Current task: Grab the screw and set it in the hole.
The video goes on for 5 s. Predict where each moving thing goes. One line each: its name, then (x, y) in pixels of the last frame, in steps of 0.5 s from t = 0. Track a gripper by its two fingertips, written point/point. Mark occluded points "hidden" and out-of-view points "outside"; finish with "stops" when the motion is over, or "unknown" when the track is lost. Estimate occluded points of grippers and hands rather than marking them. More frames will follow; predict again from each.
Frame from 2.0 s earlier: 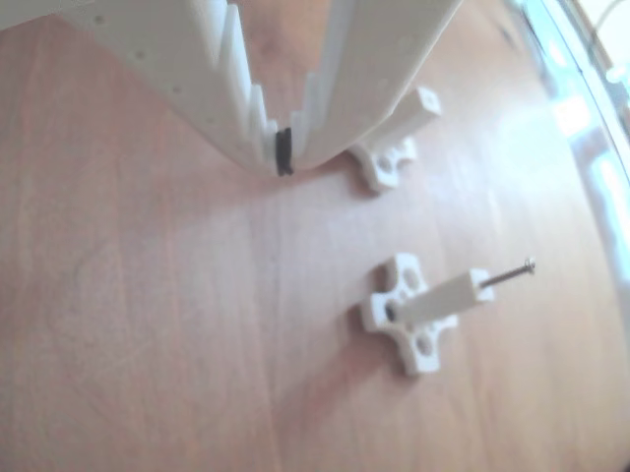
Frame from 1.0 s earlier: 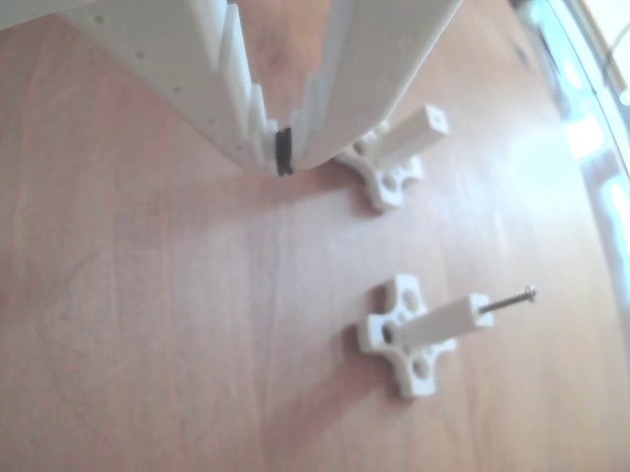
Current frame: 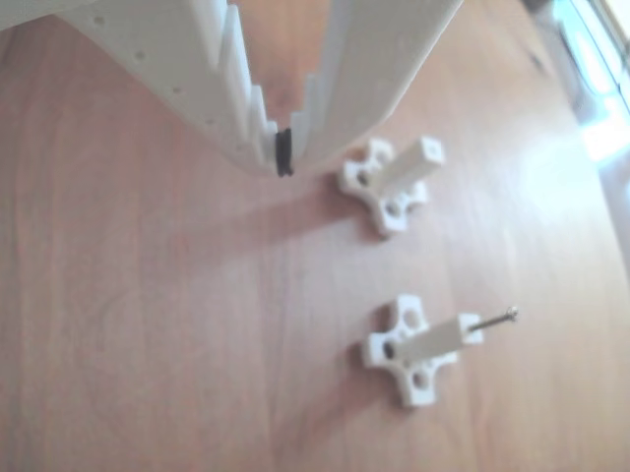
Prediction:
silver metal screw: (494, 321) (496, 311) (449, 290) (408, 271) (378, 252) (347, 233) (332, 217) (320, 199) (321, 177) (317, 170) (307, 168)
white gripper: (282, 174)/(290, 174) (282, 175)/(290, 175) (282, 177)/(290, 176) (282, 178)/(301, 177) (282, 178)/(329, 178) (282, 177)/(357, 179) (282, 177)/(374, 180) stops

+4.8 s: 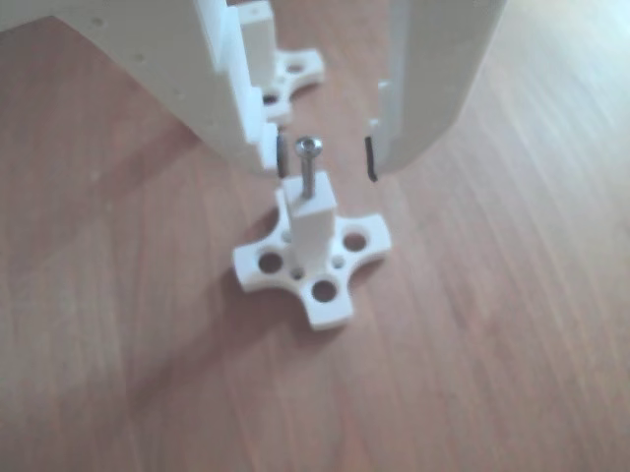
silver metal screw: (308, 167) (304, 168) (298, 158) (296, 159) (293, 159) stops
white gripper: (282, 176)/(374, 179) (282, 176)/(374, 179) (282, 176)/(370, 179) (282, 176)/(336, 178) (282, 176)/(309, 177) (282, 177)/(299, 177) stops

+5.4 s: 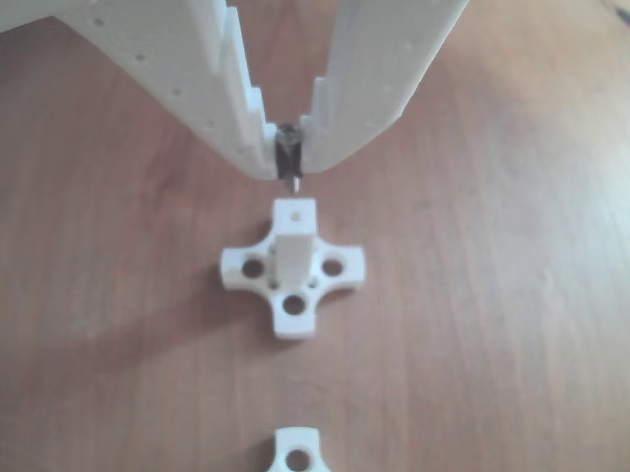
silver metal screw: (289, 158) (289, 158) (289, 157) (289, 157) (289, 157) (289, 157) (289, 157) (289, 157) (291, 156) (294, 153) (316, 137)
white gripper: (282, 177)/(299, 176) (282, 177)/(299, 176) (282, 176)/(299, 175) (282, 175)/(299, 175) (282, 176)/(299, 175) (282, 175)/(299, 174) (282, 175)/(299, 174) (282, 175)/(299, 175) (282, 176)/(314, 176) (282, 175)/(349, 177) (282, 175)/(348, 177)

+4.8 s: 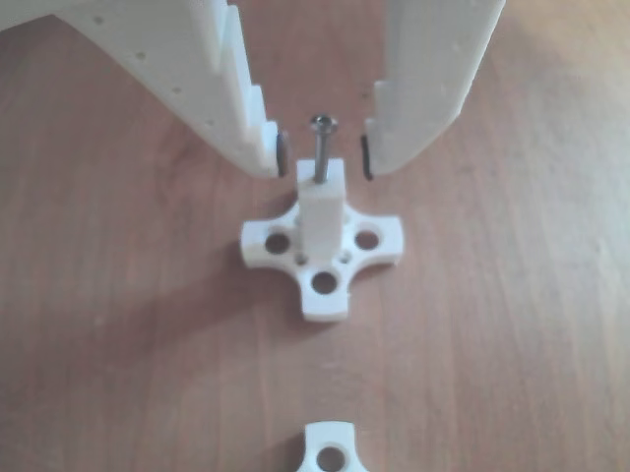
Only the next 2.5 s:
silver metal screw: (322, 149) (308, 117) (361, 101) (458, 96) (496, 92) (464, 91)
white gripper: (282, 175)/(370, 178) (282, 174)/(315, 175) (282, 174)/(292, 174) stops

